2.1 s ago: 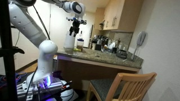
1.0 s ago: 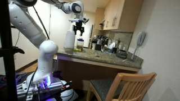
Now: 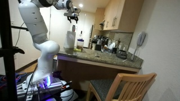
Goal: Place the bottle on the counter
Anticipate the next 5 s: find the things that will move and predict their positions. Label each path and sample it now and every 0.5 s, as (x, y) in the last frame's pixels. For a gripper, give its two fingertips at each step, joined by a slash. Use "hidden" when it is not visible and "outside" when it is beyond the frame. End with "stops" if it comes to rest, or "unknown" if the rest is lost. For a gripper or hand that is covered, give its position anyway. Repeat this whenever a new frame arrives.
small bottle with orange label: (74, 28) (74, 28) (74, 28) (74, 28) (74, 28) (80, 29) (87, 31) (91, 31) (91, 38) (91, 44) (92, 46)
gripper: (77, 23)/(72, 23) (76, 25)/(71, 24) (76, 27)/(71, 25) (76, 29)/(72, 27) (76, 30)/(73, 29) (77, 27)/(74, 26) (88, 26)/(86, 25) (92, 32)/(90, 31) (93, 40)/(91, 39) (92, 44)/(91, 44) (93, 47)/(92, 47)

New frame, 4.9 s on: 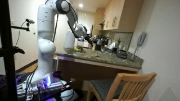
small bottle with orange label: (92, 45) (92, 49) (93, 49) (93, 49) (93, 49) (94, 48) (95, 48) (95, 48) (94, 48) (95, 40) (95, 34)
gripper: (93, 46)/(91, 45) (93, 51)/(93, 50) (94, 50)/(94, 50) (94, 50)/(94, 49) (94, 50)/(94, 49) (94, 50)/(94, 49) (96, 48)/(96, 47) (96, 48)/(96, 47) (95, 49)/(95, 48) (96, 40)/(96, 39) (96, 33)/(96, 31)

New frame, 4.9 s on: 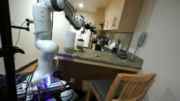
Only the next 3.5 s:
small bottle with orange label: (95, 32) (95, 44) (95, 49) (94, 52) stops
gripper: (96, 32)/(96, 31) (96, 44)/(96, 43) (96, 49)/(96, 48) (95, 53)/(96, 52) (95, 53)/(96, 52) (95, 53)/(95, 52) (94, 53)/(95, 52) (94, 49)/(95, 48)

